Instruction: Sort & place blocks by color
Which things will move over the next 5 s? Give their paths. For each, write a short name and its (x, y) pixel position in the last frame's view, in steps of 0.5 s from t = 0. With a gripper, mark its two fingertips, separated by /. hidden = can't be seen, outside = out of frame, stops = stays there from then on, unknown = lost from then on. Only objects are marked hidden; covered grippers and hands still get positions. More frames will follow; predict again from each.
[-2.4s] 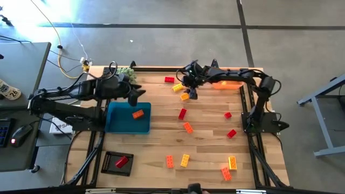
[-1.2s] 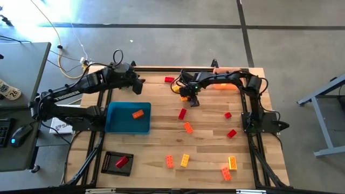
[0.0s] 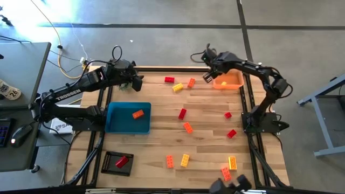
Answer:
robot's left gripper: (139, 72)/(144, 76) (140, 73)/(144, 78) (144, 81)/(148, 85) (150, 91)/(152, 96) (159, 111)/(160, 117) (165, 131)/(162, 139) (166, 135)/(162, 144) (165, 142)/(158, 150) (164, 141)/(157, 148) (167, 145)/(160, 151) (169, 152)/(161, 156)
robot's right gripper: (214, 74)/(217, 72) (225, 76)/(228, 75) (226, 80)/(233, 76) (223, 79)/(230, 75) (220, 78)/(227, 74) (216, 81)/(223, 76) (210, 87)/(217, 83) (199, 92)/(206, 89) (195, 94)/(203, 93) (194, 97)/(202, 96) (195, 97)/(203, 96)

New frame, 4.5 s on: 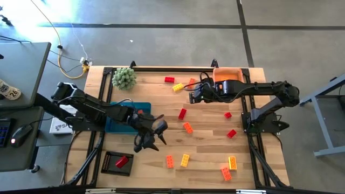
orange block: (170, 161) (170, 161) (170, 161) (170, 161) (170, 161) (170, 161) (170, 161) (169, 162) (169, 162) (171, 151) (164, 131)
robot's left gripper: (167, 145)/(160, 151) (169, 152)/(161, 156) (169, 158)/(162, 161) (171, 159)/(163, 162) (172, 159)/(164, 162) (173, 159)/(166, 162) (173, 158)/(166, 161) (171, 160)/(165, 162) (171, 158)/(167, 161) (170, 148)/(168, 151) (169, 130)/(167, 134)

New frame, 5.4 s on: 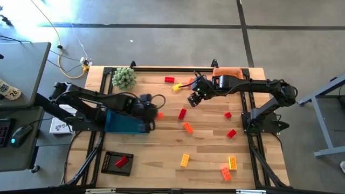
orange block: (158, 115) (140, 111) (134, 111) (133, 117) (133, 121) stops
robot's left gripper: (153, 113)/(153, 117) (134, 108)/(136, 112) (130, 112)/(131, 115) (130, 110)/(132, 116) (130, 108)/(132, 114) (140, 106)/(143, 112) (142, 104)/(146, 107) stops
robot's right gripper: (192, 98)/(199, 93) (191, 97)/(198, 93) (191, 103)/(198, 101) (196, 116)/(204, 114) (199, 117)/(207, 116) (197, 111)/(204, 107) (186, 104)/(188, 96) (187, 105)/(183, 98) (186, 111)/(180, 105) (185, 115)/(179, 110) (186, 116)/(180, 111)

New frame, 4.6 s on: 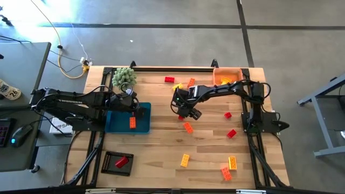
red block: (182, 114) (181, 113) (176, 113) (171, 113) (164, 110) (161, 106) (158, 103) (155, 103) (156, 105) (153, 108) (147, 112)
robot's left gripper: (143, 107)/(146, 109) (142, 107)/(146, 109) (142, 106)/(146, 109) (143, 106)/(146, 110) (148, 104)/(150, 110) (153, 102)/(154, 108) (156, 99)/(156, 106) (156, 101)/(156, 107) (156, 104)/(156, 106) (156, 105)/(156, 108) (148, 111)/(148, 113)
robot's right gripper: (185, 115)/(179, 110) (186, 116)/(180, 111) (184, 115)/(182, 113) (179, 116)/(179, 113) (168, 112)/(167, 110) (166, 105)/(166, 102) (163, 107)/(163, 104) (159, 107)/(159, 104) (159, 110)/(159, 106) (159, 110)/(159, 103) (160, 111)/(163, 103)

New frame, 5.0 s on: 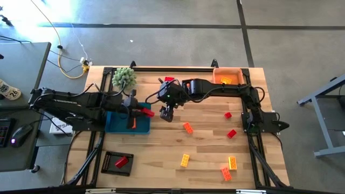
red block: (147, 112) (137, 120) (125, 134) (119, 149) (119, 162) (120, 167) (123, 167) stops
robot's left gripper: (148, 111)/(148, 113) (138, 119)/(137, 121) (127, 134)/(127, 136) (119, 149)/(119, 152) (114, 161)/(114, 164) (112, 162)/(111, 168) (113, 161)/(112, 166) (125, 147)/(124, 152) (140, 125)/(140, 130) (145, 116)/(146, 122) (147, 107)/(148, 112)
robot's right gripper: (160, 111)/(163, 103) (160, 110)/(163, 102) (163, 111)/(166, 103) (166, 113)/(169, 105) (169, 119)/(172, 112) (169, 120)/(171, 113) (171, 120)/(175, 113) (181, 121)/(186, 115) (184, 127)/(190, 121) (186, 130)/(191, 124) (187, 132)/(192, 128)

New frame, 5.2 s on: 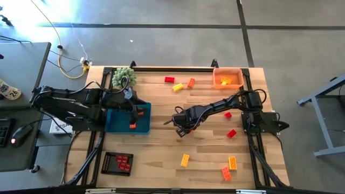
orange block: (189, 127) hidden hidden hidden (158, 106) (156, 103) (153, 105) (153, 105) (154, 105) (152, 109) (144, 112)
robot's left gripper: (147, 104)/(148, 109) (149, 104)/(149, 109) (149, 102)/(149, 108) (151, 100)/(150, 107) (153, 100)/(150, 107) (154, 99)/(151, 106) (155, 99)/(152, 106) (157, 102)/(155, 109) (156, 104)/(155, 108) (156, 106)/(154, 110) (148, 109)/(148, 113)
robot's right gripper: (188, 131)/(191, 129) (174, 131)/(176, 129) (164, 125)/(167, 122) (163, 118)/(166, 115) (158, 111)/(160, 107) (156, 109)/(157, 105) (153, 111)/(154, 107) (153, 110)/(155, 106) (154, 110)/(156, 104) (156, 111)/(160, 104) (165, 113)/(170, 106)

